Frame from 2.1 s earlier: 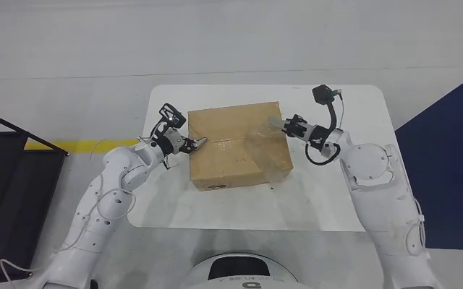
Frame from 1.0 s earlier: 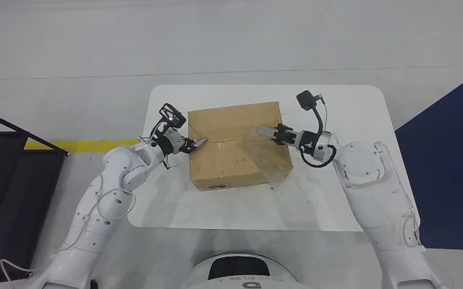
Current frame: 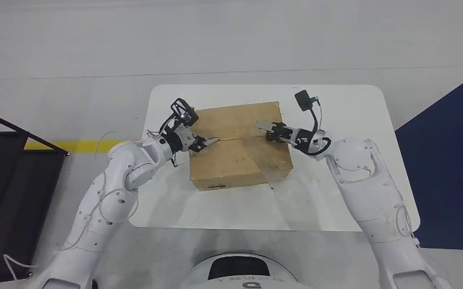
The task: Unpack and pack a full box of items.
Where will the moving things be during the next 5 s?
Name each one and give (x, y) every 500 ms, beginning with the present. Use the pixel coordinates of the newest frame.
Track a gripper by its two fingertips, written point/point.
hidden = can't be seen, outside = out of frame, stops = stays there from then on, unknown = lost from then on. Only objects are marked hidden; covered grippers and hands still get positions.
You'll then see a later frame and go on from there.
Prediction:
clear packing tape strip: (262, 152) (262, 150) (263, 150) (261, 148) (255, 150) (254, 150) (255, 149) (254, 148) (255, 149) (254, 150) (252, 144)
robot's left gripper: (191, 109)/(219, 141) (218, 116)/(241, 152) (230, 114)/(253, 151) (224, 106)/(248, 142) (207, 91)/(237, 128) (193, 94)/(226, 128) (226, 113)/(249, 150) (207, 94)/(235, 130) (221, 112)/(246, 146) (225, 112)/(248, 149) (222, 100)/(247, 137)

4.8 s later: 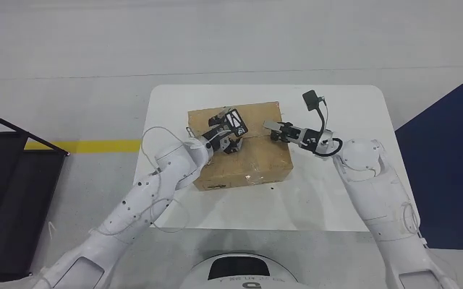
clear packing tape strip: (253, 149) (250, 137) (245, 113) (230, 132) stops
robot's left gripper: (224, 106)/(246, 143) (212, 87)/(241, 122) (173, 63)/(213, 95) (119, 74)/(169, 94) (147, 111)/(165, 112) (173, 132)/(180, 131) (183, 130)/(183, 128) (180, 135)/(180, 135) stops
robot's right gripper: (262, 123)/(273, 130) (262, 123)/(273, 130) (262, 123)/(273, 130) (262, 123)/(273, 130) (262, 123)/(273, 130) (262, 123)/(273, 130) (262, 123)/(273, 130) (262, 123)/(273, 130) (262, 122)/(273, 129) (271, 117)/(277, 125) (267, 114)/(275, 124)

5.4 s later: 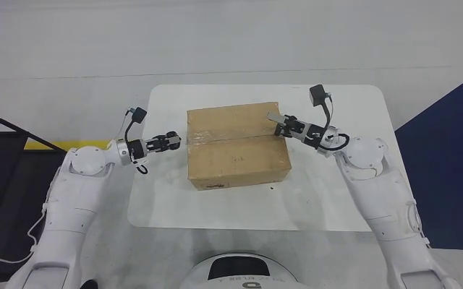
robot's left gripper: (181, 137)/(181, 137) (183, 136)/(183, 136) (149, 116)/(163, 116) (138, 107)/(160, 110) (189, 135)/(171, 113) (200, 136)/(189, 114) (234, 134)/(232, 110) (254, 130)/(259, 105) (263, 131)/(271, 107) (254, 135)/(265, 115) (236, 135)/(241, 112)
robot's right gripper: (266, 114)/(275, 124) (263, 116)/(273, 128) (265, 117)/(275, 128) (265, 117)/(275, 129) (265, 117)/(275, 129) (265, 117)/(275, 129) (270, 118)/(278, 130) (283, 116)/(281, 128) (297, 120)/(290, 132) (290, 119)/(285, 131) (281, 119)/(278, 130)

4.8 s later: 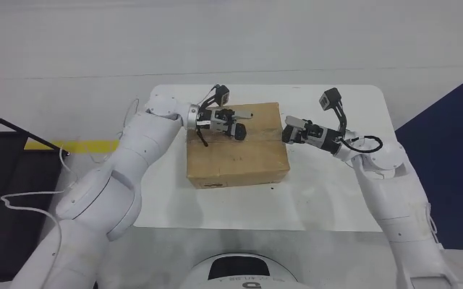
robot's left gripper: (244, 134)/(251, 113) (229, 136)/(229, 112) (218, 139)/(213, 115) (210, 138)/(198, 111) (201, 137)/(186, 111) (197, 137)/(179, 111) stops
robot's right gripper: (285, 118)/(281, 130) (276, 117)/(275, 129) (270, 117)/(270, 128) (266, 117)/(268, 128) (259, 116)/(263, 128) (242, 122)/(250, 134) (225, 125)/(237, 137) (246, 117)/(257, 133) (262, 115)/(272, 133) (277, 113)/(286, 132) (306, 97)/(299, 116)

